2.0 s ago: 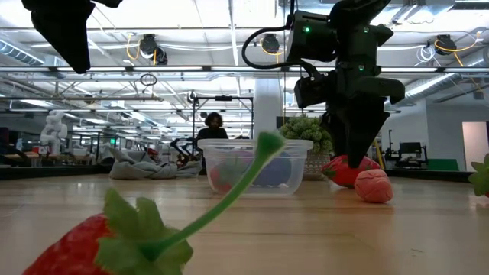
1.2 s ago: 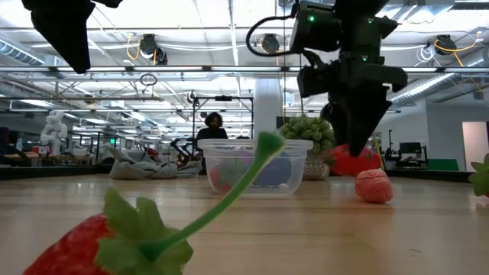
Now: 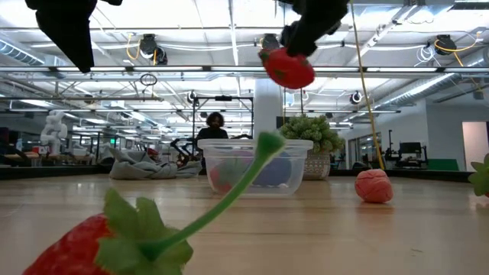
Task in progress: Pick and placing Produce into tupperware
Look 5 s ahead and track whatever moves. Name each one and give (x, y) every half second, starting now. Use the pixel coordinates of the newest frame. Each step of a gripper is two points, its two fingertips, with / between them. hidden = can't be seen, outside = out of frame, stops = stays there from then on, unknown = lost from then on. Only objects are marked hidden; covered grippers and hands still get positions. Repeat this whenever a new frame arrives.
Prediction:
red toy dragon fruit: (288, 68) (269, 87) (254, 103) (256, 118) (259, 132) (257, 133) (257, 134) (257, 135) (258, 140) (259, 144) (259, 148)
robot's right gripper: (289, 54)/(281, 69) (263, 82)/(255, 92) (256, 89)/(248, 98) (264, 121)/(254, 126) (263, 124)/(254, 128) (261, 126)/(253, 128) (261, 126)/(252, 128) (260, 127)/(252, 128) (261, 127)/(252, 128) (266, 140)/(257, 140) (266, 140)/(256, 139)

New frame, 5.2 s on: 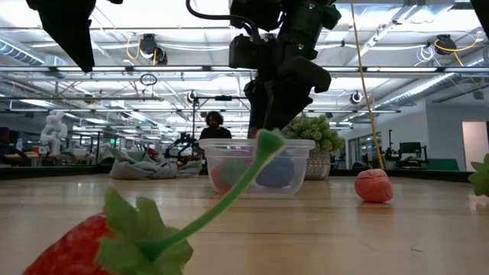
red toy dragon fruit: (259, 150) (258, 156) (258, 162) stops
robot's left gripper: (90, 73)/(91, 69) (90, 73)/(91, 69) (91, 73)/(93, 69) (103, 68)/(104, 60) (103, 72)/(100, 60) (108, 78)/(106, 72) (118, 82)/(120, 76) stops
robot's right gripper: (264, 140)/(253, 138) (264, 138)/(253, 134) (288, 75)/(278, 81) (402, 56)/(384, 73) (482, 79)/(443, 92) outside/(462, 151) outside/(470, 161) outside/(467, 161) outside/(470, 178) outside/(473, 191) outside/(480, 192)

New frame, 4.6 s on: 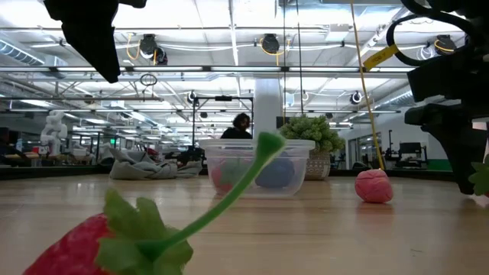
toy strawberry: (486, 180) (486, 180) (474, 179) (478, 181) (477, 182) (478, 183) (442, 175) (395, 162) (300, 82) (269, 85) (270, 78)
robot's right gripper: outside/(473, 191) outside/(480, 193) outside/(460, 171) outside/(461, 168) outside/(470, 179) outside/(474, 179) (487, 179)/(459, 178) (407, 159)/(390, 162) (310, 75)/(300, 85) (276, 79)/(272, 86) (270, 84)/(266, 90)

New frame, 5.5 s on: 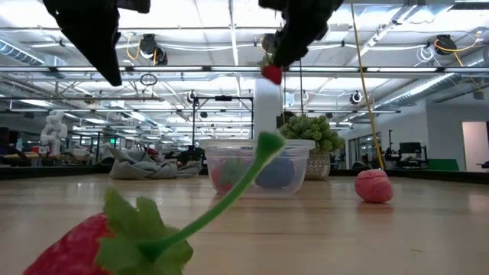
toy strawberry: (270, 71) (274, 128) (275, 139) (274, 136) (275, 148) (278, 158) stops
robot's left gripper: (121, 87)/(119, 86) (106, 91)/(105, 95) (107, 91)/(107, 95) (107, 91)/(107, 95) (107, 91)/(107, 95) (107, 91)/(107, 95) (101, 89)/(101, 92) (95, 86)/(94, 89) stops
robot's right gripper: (276, 66)/(273, 73) (289, 139)/(284, 141) (285, 136)/(280, 138) (283, 134)/(278, 137) (282, 132)/(273, 136) (297, 61)/(282, 76) (422, 23)/(384, 52) (409, 93)/(378, 106) (402, 137)/(372, 142) (388, 156)/(361, 159) (388, 174)/(362, 174)

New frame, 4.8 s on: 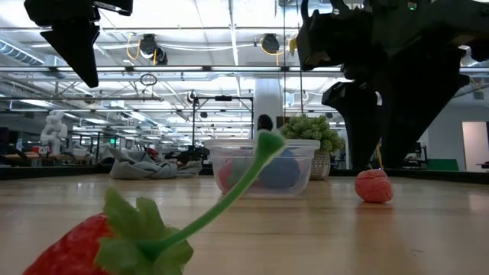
pink clay ball: (374, 186) (374, 186) (374, 186) (374, 186) (373, 179) (373, 161) (372, 143) (326, 86) (264, 36) (267, 112) (273, 131)
robot's right gripper: (386, 164)/(360, 166) (385, 177)/(359, 177) (381, 177)/(356, 177) (379, 176)/(355, 176) (386, 195)/(363, 192) (381, 194)/(363, 192) (387, 185)/(373, 185) (348, 69)/(339, 81) (260, 35)/(257, 45) (269, 115)/(266, 119) (275, 136)/(272, 138)

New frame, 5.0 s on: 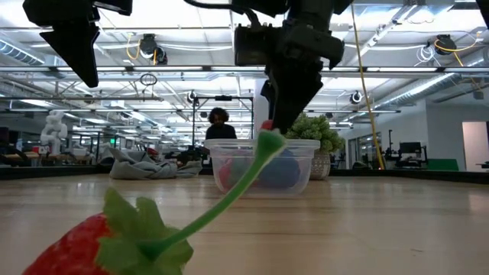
pink clay ball: (273, 131) (274, 134) (278, 145) (282, 154) (287, 157) stops
robot's left gripper: (95, 86)/(94, 89) (95, 86)/(94, 89) (95, 86)/(94, 89) (95, 86)/(94, 89) (96, 86)/(94, 89) (140, 69)/(141, 59) (147, 14)/outside outside outside (96, 79)/outside (111, 136)/outside
robot's right gripper: (275, 136)/(272, 138) (278, 140)/(274, 142) (278, 140)/(274, 142) (271, 136)/(263, 139) (261, 79)/(253, 86) outside/(324, 11) outside outside/(338, 1) stops

